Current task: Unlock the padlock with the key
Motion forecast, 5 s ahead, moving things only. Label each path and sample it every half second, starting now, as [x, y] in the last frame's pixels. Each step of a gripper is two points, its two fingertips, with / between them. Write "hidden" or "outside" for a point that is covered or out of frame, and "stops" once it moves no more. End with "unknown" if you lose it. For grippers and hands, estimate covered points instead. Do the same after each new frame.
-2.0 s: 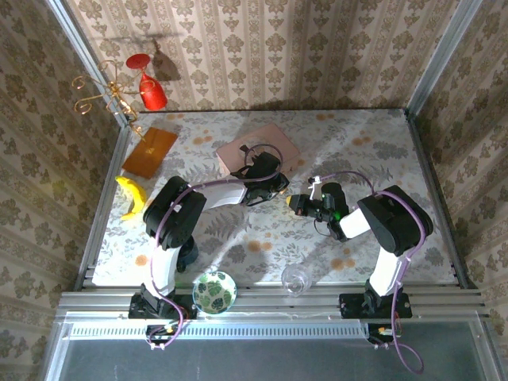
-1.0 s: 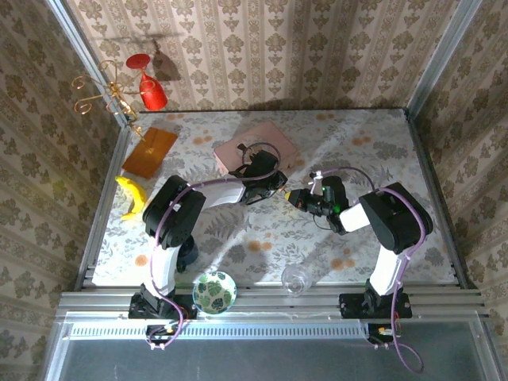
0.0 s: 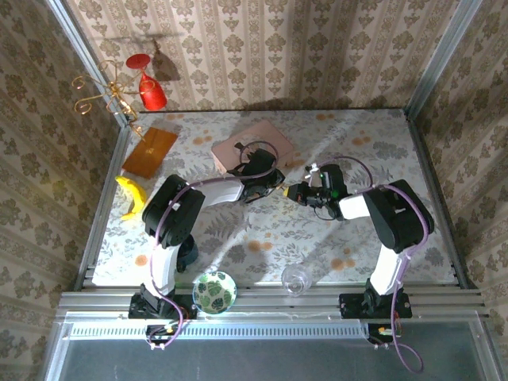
pink box: [253, 153] [250, 152] [252, 155] [254, 157] [256, 159] [259, 161] [262, 163] [265, 164] stops
brass padlock: [279, 186] [278, 185] [278, 187] [279, 189] [279, 192] [279, 195] [282, 196] [286, 197] stops
small key: [284, 190] [283, 188] [284, 191] [284, 194] [284, 197] [284, 199] [286, 200] [291, 202] [292, 201] stops
robot's left gripper: [278, 184]/[282, 180] [276, 182]/[280, 178] [277, 185]/[281, 181] [278, 187]/[282, 183] [278, 189]/[282, 185] [280, 195]/[285, 192] [282, 196]/[287, 192] [288, 197]/[292, 194] [289, 197]/[293, 194] [291, 195]/[295, 191] [292, 195]/[296, 191]
robot's right gripper: [284, 192]/[284, 192] [283, 190]/[283, 190] [284, 194]/[284, 194] [284, 195]/[284, 195] [283, 197]/[284, 197] [283, 200]/[283, 200] [285, 199]/[288, 202] [295, 191]/[300, 193] [299, 195]/[303, 197] [294, 202]/[299, 204] [297, 199]/[301, 201]

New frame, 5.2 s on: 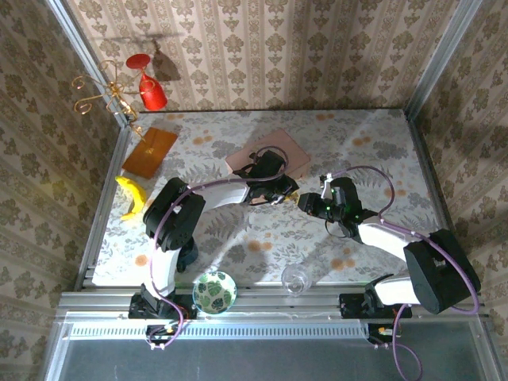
robot's left gripper: [292, 195]/[296, 191] [293, 194]/[297, 191] [293, 194]/[297, 190] [292, 194]/[297, 190] [290, 192]/[294, 188] [287, 190]/[291, 186] [287, 188]/[291, 184] [286, 182]/[290, 178] [292, 186]/[295, 182] [294, 188]/[298, 183] [295, 190]/[299, 187]
robot's right gripper: [298, 200]/[303, 202] [297, 197]/[301, 199] [295, 196]/[298, 197] [296, 196]/[297, 197] [294, 195]/[294, 195] [292, 193]/[292, 193] [292, 191]/[292, 191] [291, 180]/[289, 187] [296, 185]/[294, 194] [309, 181]/[313, 191] [316, 196]/[324, 198]

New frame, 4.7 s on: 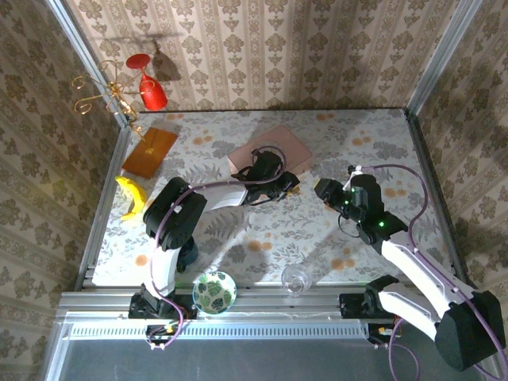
robot's left gripper: [294, 189]/[298, 185] [294, 191]/[299, 187] [298, 192]/[304, 187] [283, 198]/[300, 187] [286, 188]/[297, 183] [294, 181]/[297, 179] [293, 184]/[294, 183] [292, 181]/[293, 180] stops
robot's right gripper: [317, 184]/[323, 188] [315, 197]/[323, 199] [314, 197]/[322, 199] [315, 200]/[324, 201] [317, 193]/[326, 196] [318, 190]/[327, 192] [315, 197]/[324, 198] [304, 208]/[311, 206] [303, 204]/[308, 202] [297, 202]/[303, 199] [296, 194]/[299, 192]

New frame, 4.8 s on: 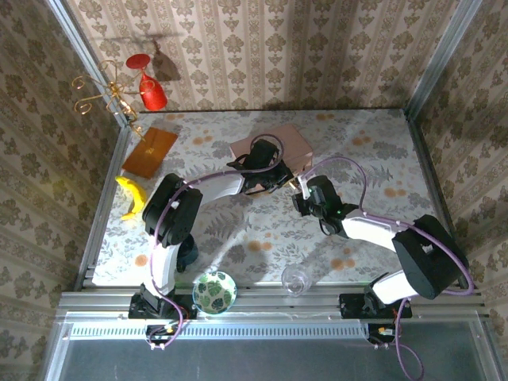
robot's left gripper: [292, 179]/[292, 179] [292, 179]/[293, 179] [293, 180]/[293, 179] [292, 180]/[293, 179] [293, 180]/[293, 179] [293, 180]/[295, 178] [294, 186]/[298, 181] [297, 185]/[303, 177] [300, 183]/[305, 176] stops
robot's right gripper: [296, 196]/[302, 194] [297, 193]/[297, 193] [294, 191]/[294, 191] [301, 188]/[308, 187] [290, 185]/[300, 185] [289, 184]/[297, 184] [291, 188]/[297, 188] [292, 188]/[299, 188] [294, 187]/[301, 186] [295, 186]/[303, 185] [301, 185]/[311, 184]

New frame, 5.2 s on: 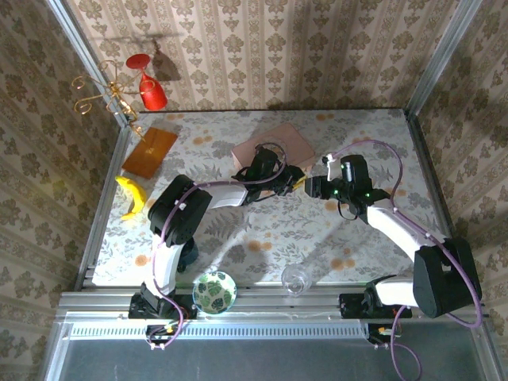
robot's right gripper: [306, 183]/[317, 181] [319, 180]/[328, 183] [306, 175]/[313, 179] [302, 176]/[310, 180] [303, 174]/[311, 177] [304, 180]/[311, 183] [306, 185]/[313, 188] [307, 185]/[314, 188] [307, 186]/[315, 188] [311, 184]/[319, 187] [314, 180]/[323, 183]

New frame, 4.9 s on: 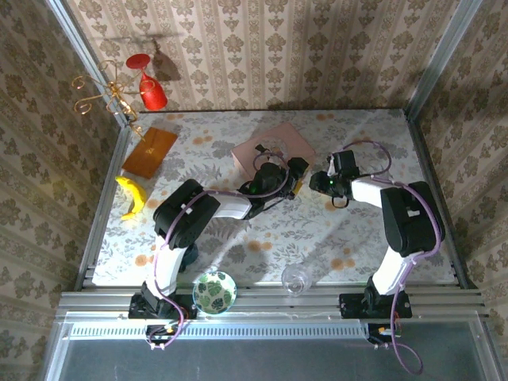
brass padlock: [298, 182] hidden hidden [289, 190] hidden hidden hidden hidden hidden hidden [279, 195]
small key: [305, 175] hidden hidden hidden hidden hidden hidden hidden hidden hidden [284, 202]
robot's left gripper: [300, 186]/[308, 169] [291, 194]/[305, 177] [280, 192]/[296, 177] [276, 191]/[292, 178] [274, 190]/[288, 178] [274, 191]/[288, 184] [275, 190]/[286, 187] [275, 190]/[288, 188] [276, 189]/[284, 189] [278, 190]/[285, 189] [279, 195]/[286, 194]
robot's right gripper: [313, 183]/[321, 186] [311, 167]/[315, 169] [298, 170]/[300, 171] [294, 178]/[295, 179] [296, 193]/[298, 194] [311, 187]/[314, 189] [314, 188]/[316, 190] [316, 191]/[318, 192] [317, 189]/[320, 191] [308, 202]/[314, 202] [295, 203]/[301, 200]

